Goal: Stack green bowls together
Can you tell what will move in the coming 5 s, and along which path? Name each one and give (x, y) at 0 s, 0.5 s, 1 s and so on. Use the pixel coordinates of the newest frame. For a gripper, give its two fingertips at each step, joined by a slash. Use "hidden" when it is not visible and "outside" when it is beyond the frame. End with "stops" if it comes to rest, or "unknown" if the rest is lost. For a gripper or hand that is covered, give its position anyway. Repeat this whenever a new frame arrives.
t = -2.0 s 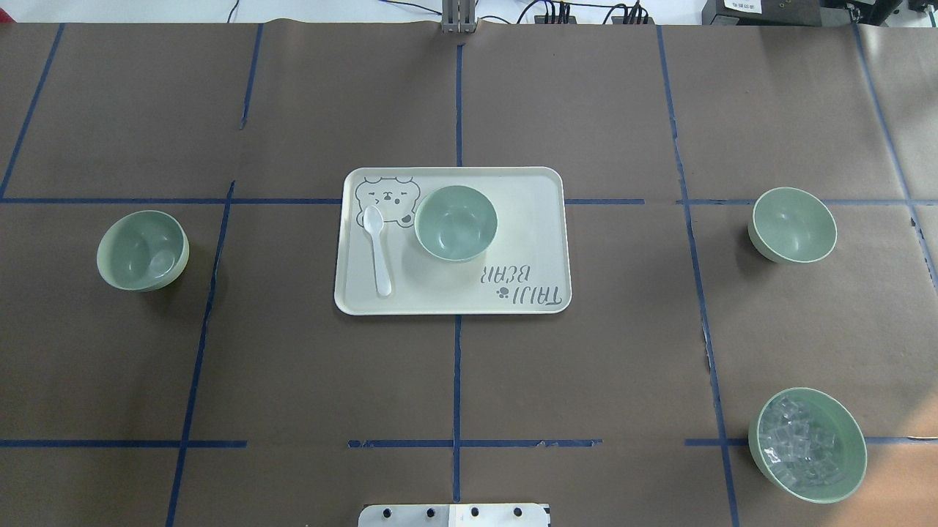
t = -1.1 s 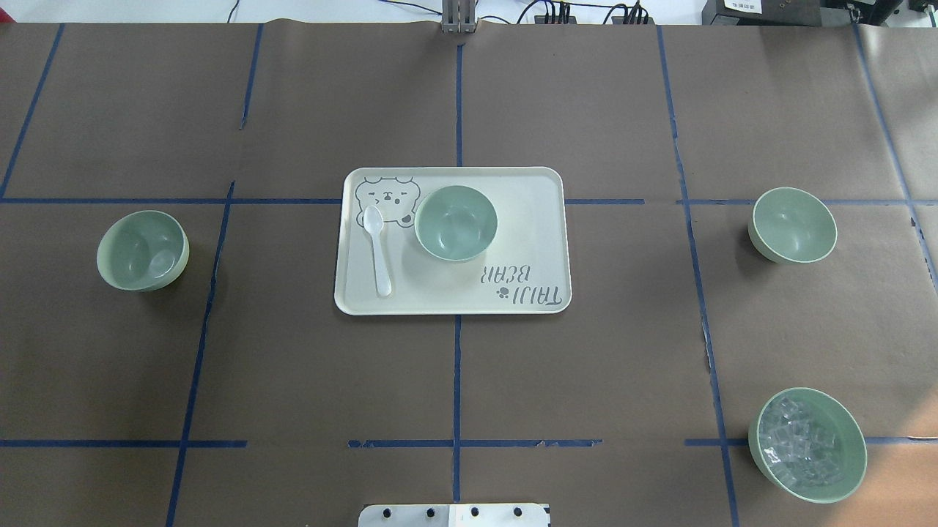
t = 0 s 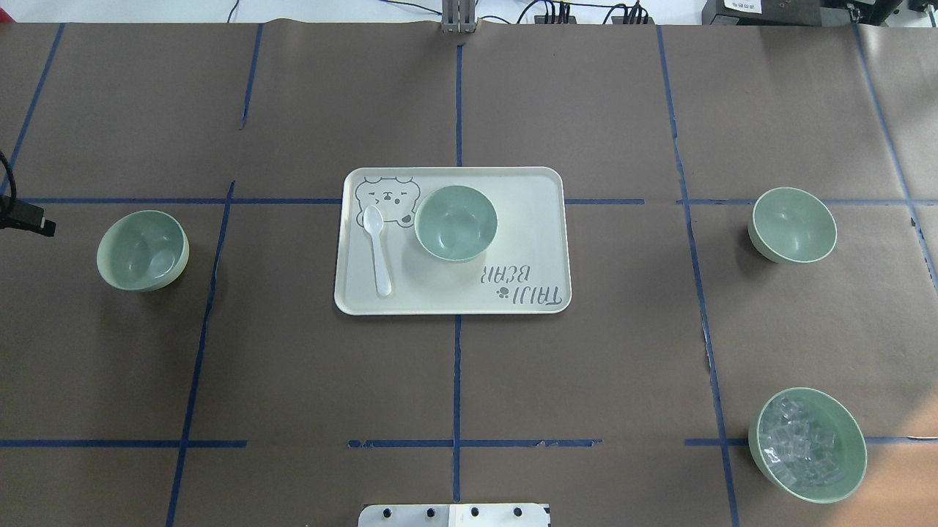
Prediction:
pale green bowl: (142, 250) (142, 250) (142, 250) (142, 250) (153, 248) (167, 240) (184, 226) (200, 211) (244, 204) (320, 206) (396, 207)
pale green bowl: (793, 225) (793, 225) (793, 225) (793, 225) (793, 225) (793, 225) (793, 225) (793, 225) (791, 219) (788, 204) (784, 189)
robot's left gripper: (24, 238)/(78, 236) (65, 243)/(116, 239) (91, 252)/(130, 249) (106, 254)/(124, 253) (116, 249)/(119, 249) (129, 247)/(131, 247) (148, 231)/(150, 230) (169, 216)/(171, 216) (212, 195)/(215, 194) (315, 212)/(318, 211) (386, 229)/(389, 228)
robot's right gripper: outside outside outside (917, 180)/outside (855, 190)/(906, 194) (800, 205)/(850, 210) (799, 221)/(846, 224) (802, 225)/(837, 228) (811, 232)/(813, 232) (808, 212)/(810, 212) (806, 189)/(808, 190)

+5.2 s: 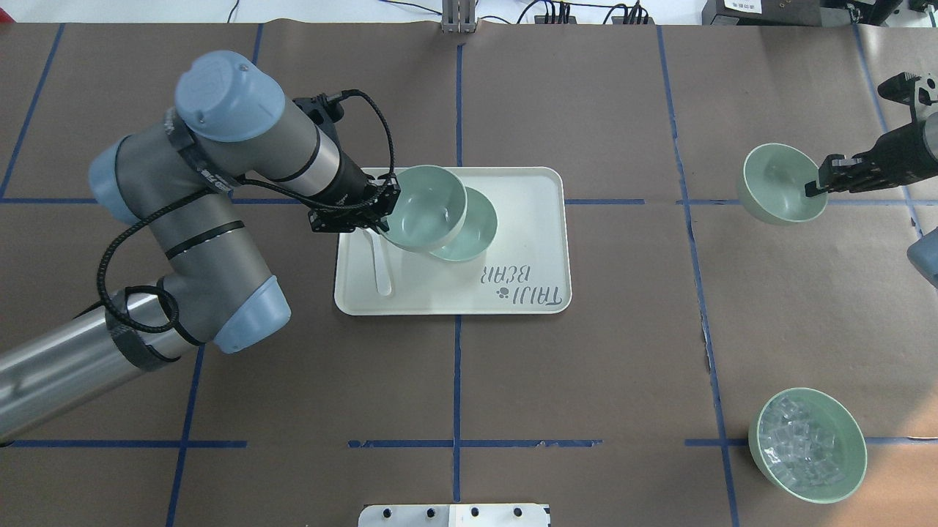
pale green bowl: (422, 208) (436, 209) (450, 209) (451, 205) (453, 211) (454, 218) stops
pale green bowl: (783, 184) (782, 178) (781, 173) (781, 173) (766, 159) (750, 144) (687, 142) (596, 163) (505, 184) (472, 188) (453, 200)
robot's left gripper: (400, 236)/(402, 235) (413, 237)/(415, 236) (412, 226)/(414, 225) (413, 221)/(415, 220) (402, 222)/(428, 209) (374, 207)/(422, 183) (316, 192)/(372, 173) (225, 157)/(286, 144) (145, 143)/(209, 140) (84, 124)/(150, 127) (67, 119)/(133, 123)
robot's right gripper: (805, 185)/(807, 186) (806, 182)/(807, 182) (806, 181)/(808, 182) (806, 182)/(808, 182) (806, 181)/(808, 182) (785, 160)/(787, 161) (709, 145)/(711, 146) (609, 167)/(611, 168) (536, 194)/(538, 195) (500, 203)/(502, 203) (492, 208)/(494, 208)

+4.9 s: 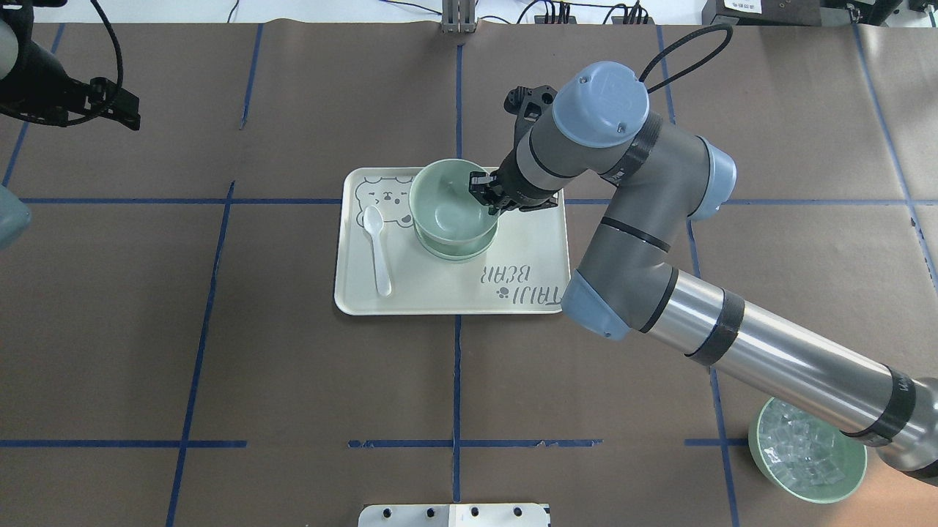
robot's left gripper: (67, 119)/(134, 123) (66, 120)/(133, 124) (66, 120)/(133, 124) (59, 119)/(126, 122) outside/(51, 110) outside outside outside outside outside outside
robot's right gripper: (494, 208)/(496, 209) (488, 207)/(491, 207) (473, 194)/(509, 200) (503, 154)/(558, 167) (655, 134)/(713, 137) (834, 164)/(890, 150) outside outside outside stops

